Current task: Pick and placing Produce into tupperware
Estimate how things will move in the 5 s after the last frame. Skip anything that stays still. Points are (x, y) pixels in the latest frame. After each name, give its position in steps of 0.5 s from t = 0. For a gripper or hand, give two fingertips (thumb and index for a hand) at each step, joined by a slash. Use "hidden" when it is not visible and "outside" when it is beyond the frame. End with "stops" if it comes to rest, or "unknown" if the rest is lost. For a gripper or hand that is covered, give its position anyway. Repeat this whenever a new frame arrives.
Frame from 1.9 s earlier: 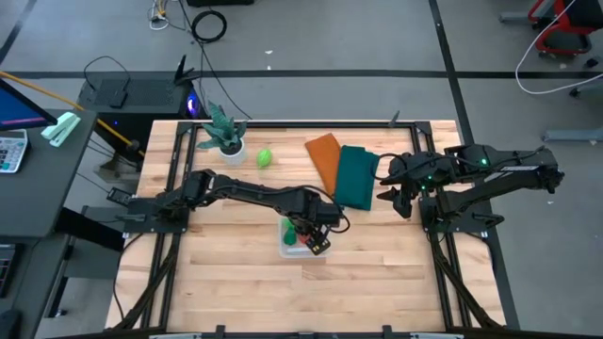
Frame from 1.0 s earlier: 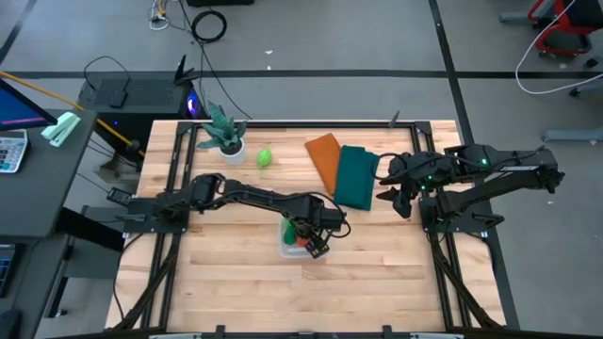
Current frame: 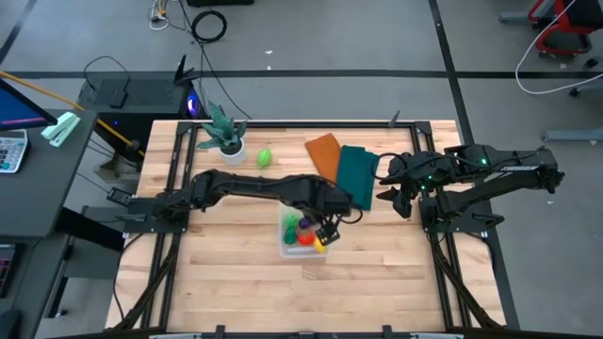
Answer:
robot's left gripper: (316, 213)/(325, 230) (302, 195)/(311, 211) (272, 190)/(282, 204) (263, 173)/(276, 182) (263, 158)/(274, 166) (261, 156)/(276, 168) (257, 151)/(274, 164) (257, 152)/(275, 163) (258, 156)/(275, 168) (262, 159)/(274, 166) (278, 152)/(288, 161)
robot's right gripper: (377, 196)/(379, 186) (377, 194)/(379, 183) (376, 186)/(379, 176) (367, 181)/(370, 171) (359, 183)/(362, 174) stops

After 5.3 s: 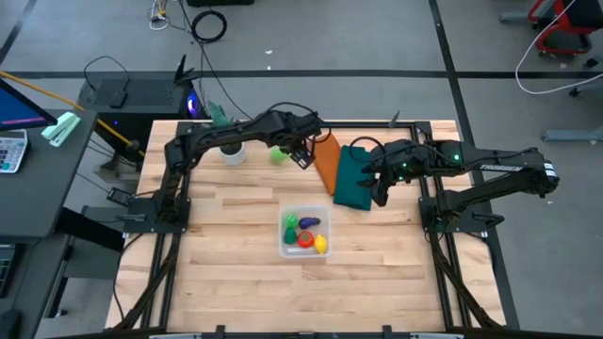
light green toy fruit: (278, 154) (278, 152) (276, 151) (278, 151) (280, 150) (280, 150) (280, 150) (281, 150) (285, 160) (292, 176) hidden
robot's left gripper: (290, 144)/(297, 152) (283, 137)/(289, 145) (277, 139)/(285, 152) (268, 144)/(279, 155) (272, 141)/(288, 145) (271, 146)/(288, 149) (272, 150)/(287, 154) (276, 149)/(287, 152) (282, 147)/(293, 151) (291, 161)/(301, 168) (298, 195)/(307, 205)
robot's right gripper: (358, 183)/(361, 173) (358, 183)/(361, 173) (357, 182)/(360, 173) (355, 181)/(359, 172) (355, 180)/(359, 171) (355, 180)/(359, 171) (354, 179)/(358, 169) (354, 178)/(358, 169) (357, 180)/(361, 171) (360, 179)/(364, 170) (373, 173)/(377, 163)

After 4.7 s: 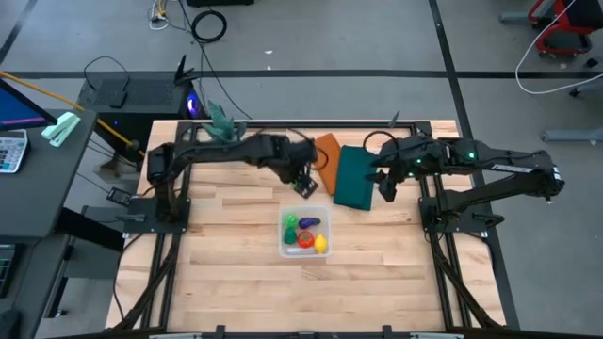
light green toy fruit: (295, 183) hidden hidden hidden hidden (314, 228) hidden hidden hidden (315, 228) (315, 228)
robot's left gripper: (295, 176)/(305, 185) (300, 203)/(309, 214) (308, 212)/(316, 223) (307, 217)/(314, 229) (307, 219)/(314, 231) (307, 218)/(315, 231) (317, 213)/(321, 225) (315, 211)/(316, 214) (273, 186)/(274, 186) (249, 184)/(249, 184) (236, 189)/(236, 189)
robot's right gripper: (364, 177)/(368, 167) (375, 172)/(379, 163) (376, 173)/(380, 163) (376, 173)/(380, 164) (376, 173)/(380, 164) (376, 173)/(380, 164) (376, 173)/(380, 164) (376, 173)/(381, 164) (372, 171)/(376, 163) (351, 168)/(357, 160) (343, 161)/(349, 155)

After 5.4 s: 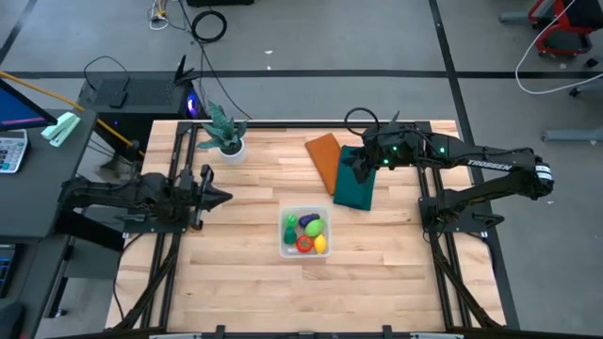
robot's right gripper: (343, 160)/(349, 154) (343, 160)/(349, 154) (343, 160)/(349, 154) (374, 147)/(376, 144) (391, 154)/(391, 154) (380, 159)/(380, 159) (380, 176)/(380, 176) (393, 175)/(393, 175) (390, 177)/(390, 177) (384, 181)/(384, 181) (379, 188)/(379, 188)

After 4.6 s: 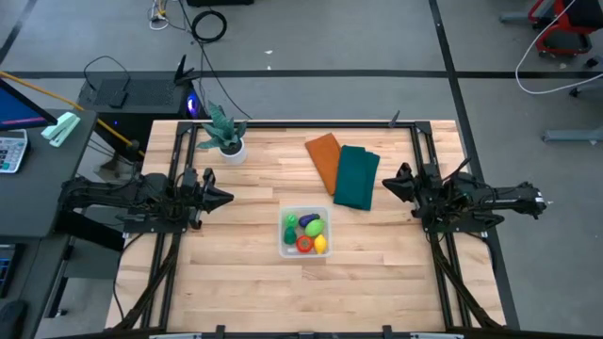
robot's right gripper: (383, 182)/(383, 182) (377, 191)/(377, 191) (376, 197)/(376, 197) stops

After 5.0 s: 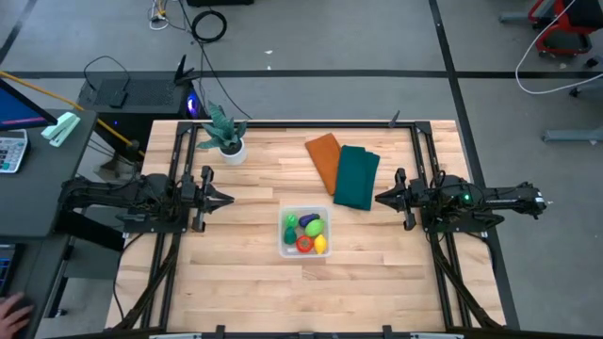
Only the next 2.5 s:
human hand: (1, 302)/(22, 295) (0, 314)/(19, 305) (0, 313)/(19, 303) (0, 316)/(14, 307) stops

